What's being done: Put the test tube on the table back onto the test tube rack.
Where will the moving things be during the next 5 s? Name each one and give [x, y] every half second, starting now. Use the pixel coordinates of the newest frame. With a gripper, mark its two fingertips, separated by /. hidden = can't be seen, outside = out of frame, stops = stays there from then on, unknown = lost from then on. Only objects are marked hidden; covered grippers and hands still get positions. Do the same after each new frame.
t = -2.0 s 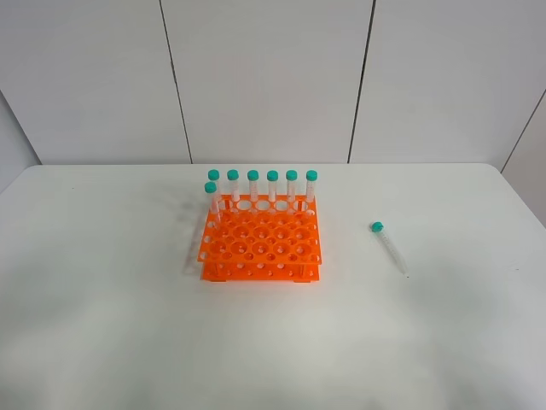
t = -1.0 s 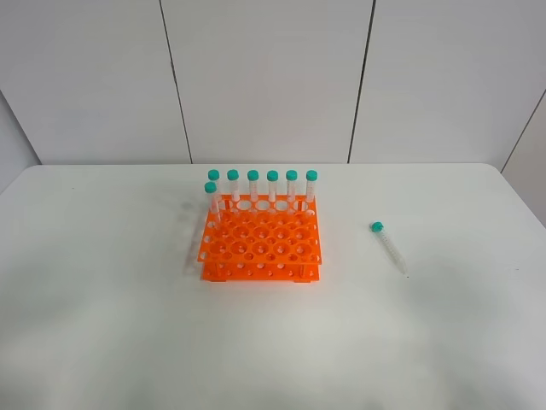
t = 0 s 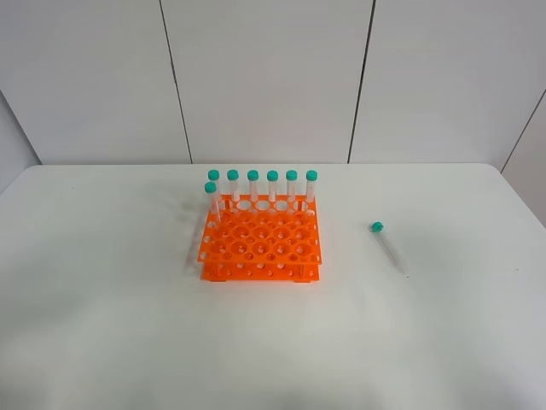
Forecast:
clear test tube with green cap: [390, 248] [390, 248] [390, 248] [390, 248] [390, 248] [390, 248] [390, 248] [390, 248] [390, 248] [392, 247] [392, 222]
right gripper: outside outside outside [381, 237]/[420, 231] [382, 249]/[421, 243] [381, 260]/[419, 254] [381, 257]/[418, 252] [380, 265]/[417, 260] [385, 265]/[412, 261] [393, 263]/[404, 261] [394, 240]/[405, 238]

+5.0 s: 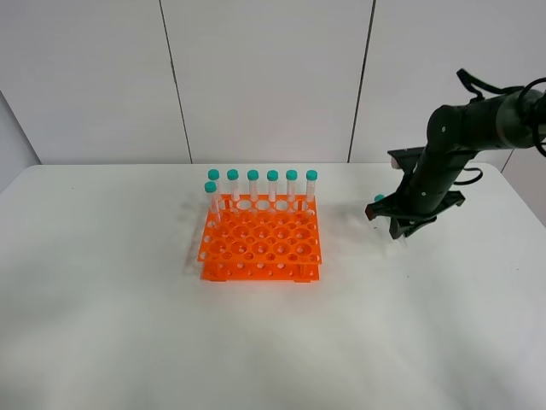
clear test tube with green cap: [392, 220] [358, 142] [324, 138] [314, 175] [307, 200] stops
left gripper: outside outside outside outside outside outside outside [42, 277]/[39, 272] [167, 172]/[162, 167] [266, 166]/[261, 162] [324, 177]/[305, 167]
right gripper: [394, 238]/[405, 236] [360, 159]/[369, 152] [325, 157]/[334, 146] [313, 201]/[324, 189] [305, 231]/[317, 219] stops

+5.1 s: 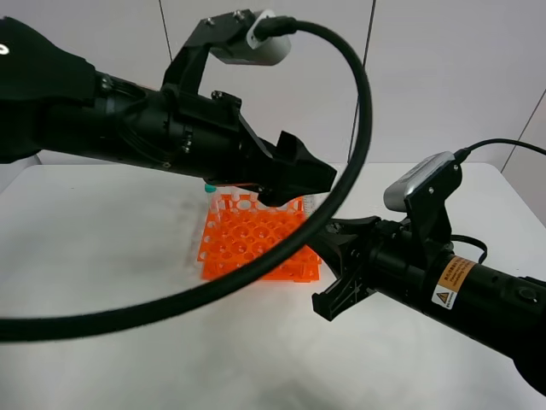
clear test tube with green cap: [308, 204] [309, 204] [309, 204] [309, 203] [309, 203] [310, 202] [310, 198] stops
left gripper: [333, 179]/[311, 168] [338, 184]/[306, 168] [323, 180]/[311, 171] [318, 176]/[313, 170] [320, 178]/[315, 172] [322, 180]/[317, 175] [323, 175]/[317, 170] stops
right gripper: [305, 235]/[317, 223] [305, 235]/[317, 223] [305, 235]/[317, 223] [305, 235]/[317, 223] [305, 235]/[317, 223] [305, 234]/[318, 222] [298, 241]/[323, 220] [283, 264]/[334, 222] [291, 290]/[344, 245] [346, 303]/[364, 291] [393, 276]/[402, 269]

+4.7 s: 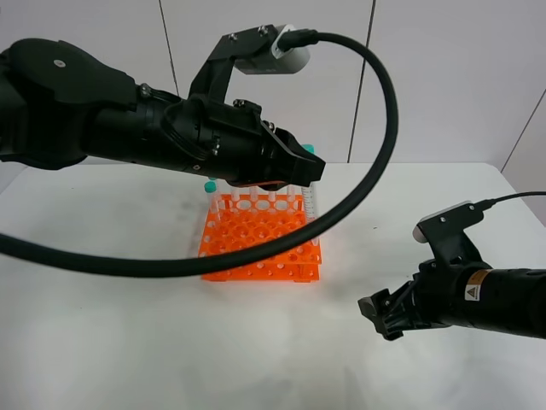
right gripper: [359, 306]/[369, 300] [419, 252]/[427, 245] [450, 237]/[456, 228] [465, 232]/[472, 224] [497, 207]/[501, 201] outside outside outside outside outside outside

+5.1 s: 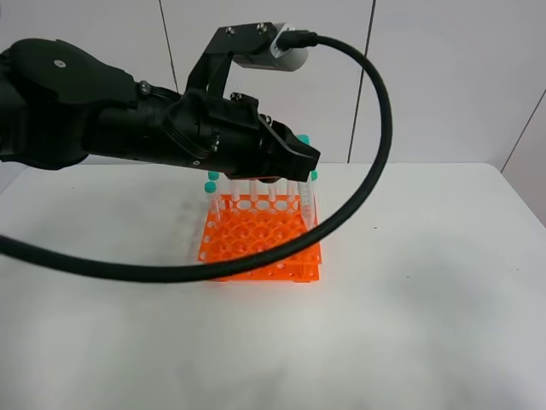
clear test tube with green cap: [305, 184] [279, 167] [256, 171] [236, 171] [229, 172] [230, 179] [231, 184] [232, 187] stops
left gripper: [317, 161]/[312, 156] [297, 153]/[290, 147] [277, 162]/[267, 156] [259, 165]/[248, 159] [250, 163]/[239, 157] [250, 169]/[240, 162] [253, 173]/[242, 167] [253, 176]/[242, 170] stops

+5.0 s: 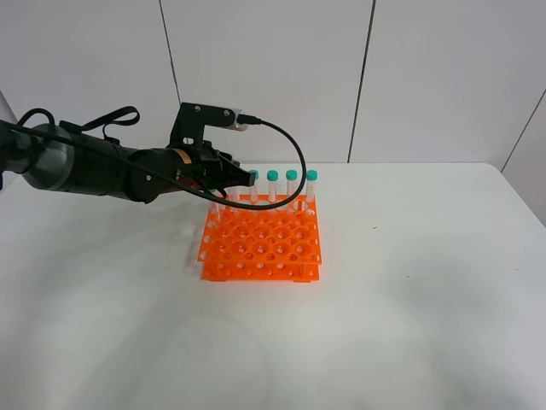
clear test tube with green cap: [232, 188] [233, 194] [233, 196] [233, 201] [234, 203] [234, 203] [232, 207] stops
left gripper: [253, 179]/[242, 172] [254, 186]/[243, 179] [255, 188]/[244, 181] [255, 193]/[244, 186] [255, 196]/[244, 188] [256, 194]/[244, 187] [253, 200]/[242, 192] stops

